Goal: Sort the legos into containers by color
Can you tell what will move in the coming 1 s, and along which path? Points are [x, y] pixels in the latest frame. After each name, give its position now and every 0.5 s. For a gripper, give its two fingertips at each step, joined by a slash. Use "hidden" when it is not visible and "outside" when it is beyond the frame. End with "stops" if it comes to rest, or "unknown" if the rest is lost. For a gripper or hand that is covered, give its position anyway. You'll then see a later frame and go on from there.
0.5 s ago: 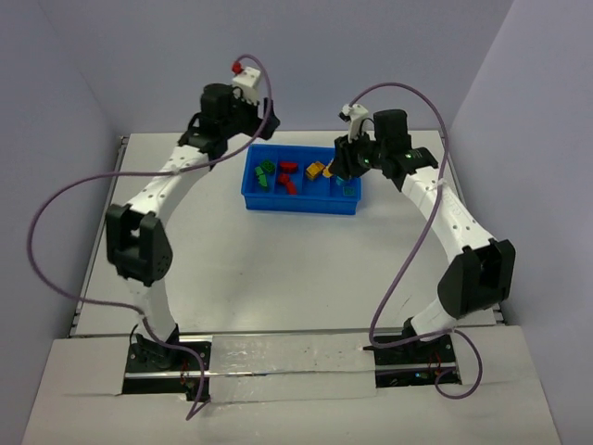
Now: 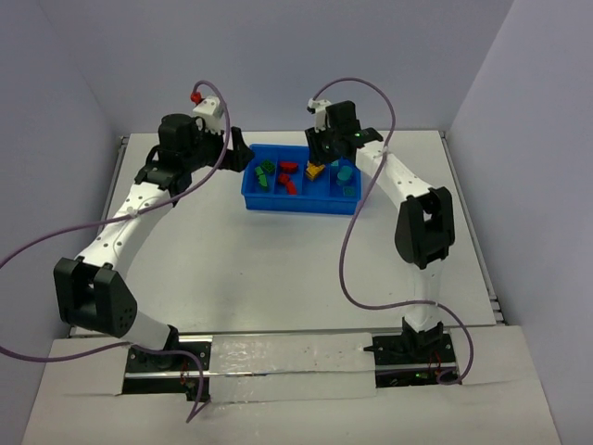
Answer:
yellow lego brick: [316, 167] [316, 172] [317, 180]
robot's right gripper: [311, 160]/[321, 156] [313, 172]/[323, 169] [306, 176]/[328, 169]

